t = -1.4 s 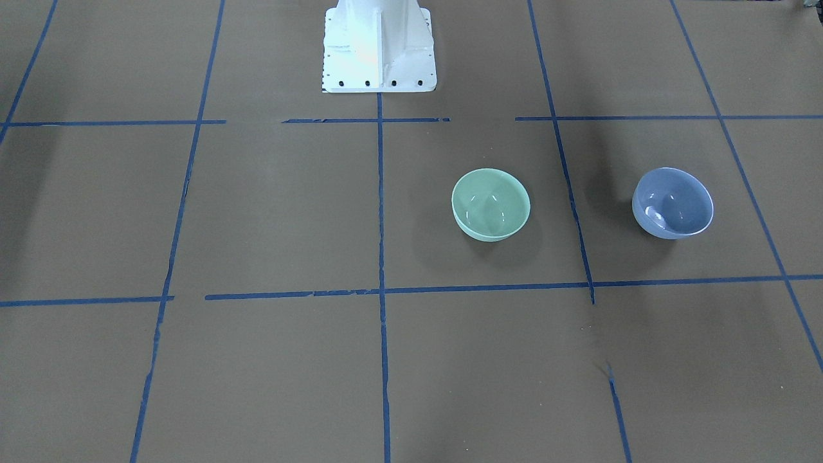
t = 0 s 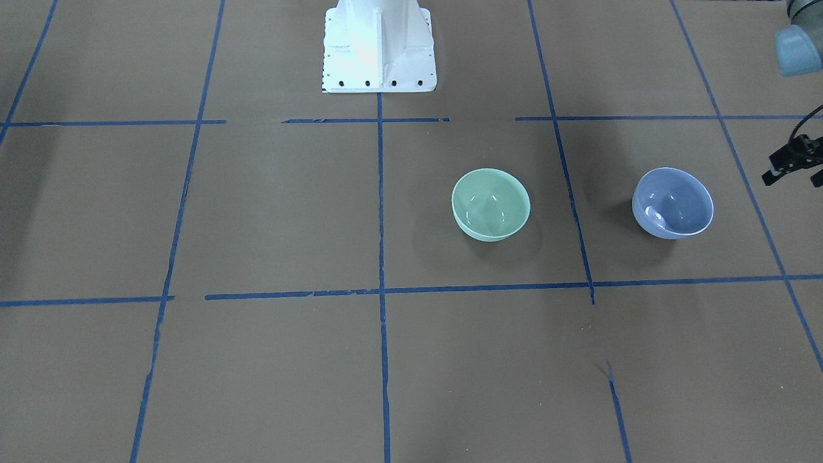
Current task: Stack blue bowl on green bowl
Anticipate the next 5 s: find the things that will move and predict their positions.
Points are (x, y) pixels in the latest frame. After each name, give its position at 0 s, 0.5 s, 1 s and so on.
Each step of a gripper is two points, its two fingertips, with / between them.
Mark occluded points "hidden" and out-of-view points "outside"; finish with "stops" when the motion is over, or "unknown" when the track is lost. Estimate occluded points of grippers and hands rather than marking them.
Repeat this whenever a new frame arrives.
blue bowl: (673, 203) (673, 203) (669, 199) (662, 192) (656, 183) (656, 146) (601, 155) (542, 169) (503, 181) (498, 189) (494, 198)
robot's left gripper: (813, 184)/(768, 181) (732, 194)/(693, 195) (698, 201)/(677, 201) (689, 197)/(681, 196) (681, 186)/(679, 186) (684, 153)/(681, 152) (658, 119)/(656, 119) (558, 151)/(556, 151) (532, 184)/(530, 184) (528, 187)/(526, 187) (536, 189)/(522, 190)

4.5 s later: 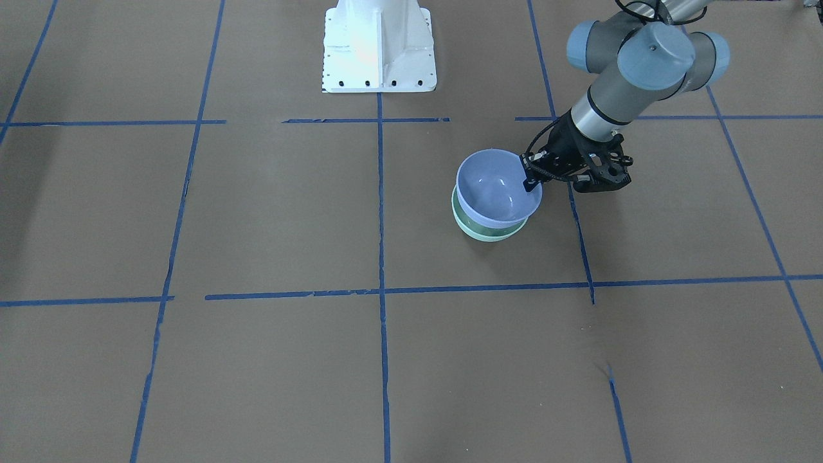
robot's left gripper: (528, 187)/(526, 187) (536, 189)/(522, 190) (553, 184)/(513, 184) (620, 201)/(573, 192) (769, 207)/(712, 194) outside outside outside outside stops

